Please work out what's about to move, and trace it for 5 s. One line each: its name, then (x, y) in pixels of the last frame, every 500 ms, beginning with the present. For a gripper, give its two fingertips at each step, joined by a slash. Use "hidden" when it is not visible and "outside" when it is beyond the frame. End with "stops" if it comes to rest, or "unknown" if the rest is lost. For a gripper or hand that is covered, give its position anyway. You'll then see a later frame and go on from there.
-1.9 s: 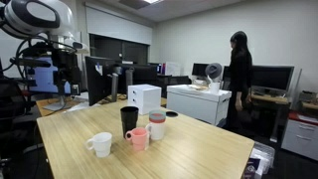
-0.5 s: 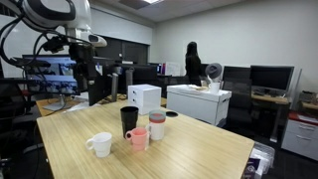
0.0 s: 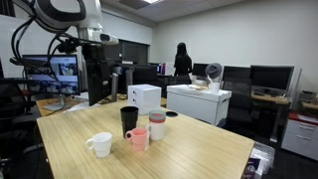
black tumbler: (130, 122) (130, 122) (130, 122) (130, 122) (130, 122) (130, 122) (130, 122) (130, 122) (127, 122) (125, 122) (123, 121)
gripper: (105, 91)/(97, 89) (116, 93)/(108, 91) (123, 95)/(115, 92) (127, 97)/(118, 94) (128, 102)/(119, 96) (129, 105)/(120, 100) (131, 108)/(121, 102) (132, 113)/(121, 107) (130, 117)/(121, 111) (124, 118)/(120, 116) (119, 115)/(118, 114)

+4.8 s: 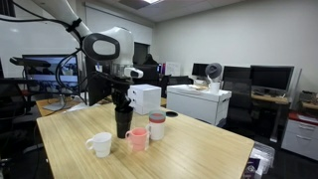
black tumbler: (124, 122) (121, 121) (118, 120) (110, 125) stops
gripper: (120, 116)/(119, 116) (117, 113)/(117, 112) (115, 114)/(115, 114) (106, 113)/(102, 111) (112, 94)/(106, 91) (132, 105)/(130, 98) (145, 114)/(145, 107) (157, 115)/(156, 107) (159, 121)/(158, 113) (153, 130)/(154, 122) (153, 127)/(153, 124)

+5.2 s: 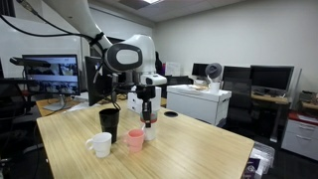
white mug with nested red and teal cups: (148, 125) (140, 124) (137, 110) (134, 92) (127, 82) (117, 87) (113, 92) (108, 96) stops
gripper: (149, 127)/(149, 126) (138, 125)/(139, 125) (137, 111)/(137, 110) (136, 87)/(136, 87) (129, 81)/(129, 81) (117, 86)/(117, 86) (112, 93)/(112, 92) (108, 96)/(109, 95) stops

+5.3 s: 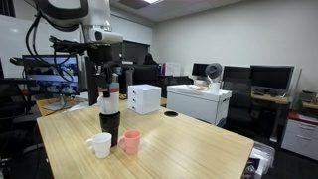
white mug with nested red and teal cups: (108, 98) (111, 95) (115, 98) (115, 98) (115, 98) (115, 98) (113, 98) (111, 99) (109, 102) (105, 106) (103, 108)
gripper: (108, 98)/(108, 97) (110, 94)/(111, 93) (114, 98)/(114, 97) (114, 98)/(114, 98) (114, 98)/(114, 98) (114, 98)/(114, 98) (110, 102)/(112, 101) (105, 108)/(109, 104) (104, 108)/(105, 107) (100, 107)/(103, 104) (104, 86)/(109, 82)

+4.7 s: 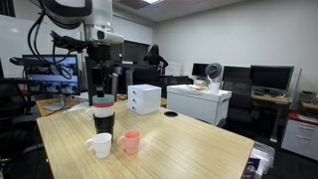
gripper: (101, 97)/(105, 94) (109, 80)/(114, 76) (114, 84)/(123, 78) (119, 100)/(128, 92) (117, 112)/(127, 102) (116, 121)/(125, 110) (116, 132)/(126, 119) (116, 141)/(126, 127) (123, 145)/(130, 132) (128, 147)/(134, 135) (128, 151)/(133, 140)

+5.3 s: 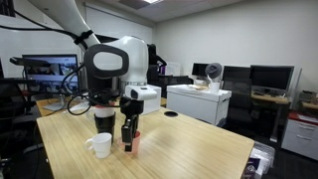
pink mug: (131, 142) (131, 143) (129, 128) (128, 106) (127, 87) (121, 80) (110, 83) (104, 86) (101, 88) (99, 90) (98, 92)
gripper: (128, 151)/(132, 144) (130, 147)/(131, 146) (128, 133)/(128, 132) (129, 106)/(129, 106) (129, 85)/(129, 85) (123, 78)/(123, 78) (111, 82)/(111, 82) (103, 86)/(103, 86) (102, 87)/(102, 87) (99, 90)/(100, 89) (99, 92)/(100, 92)

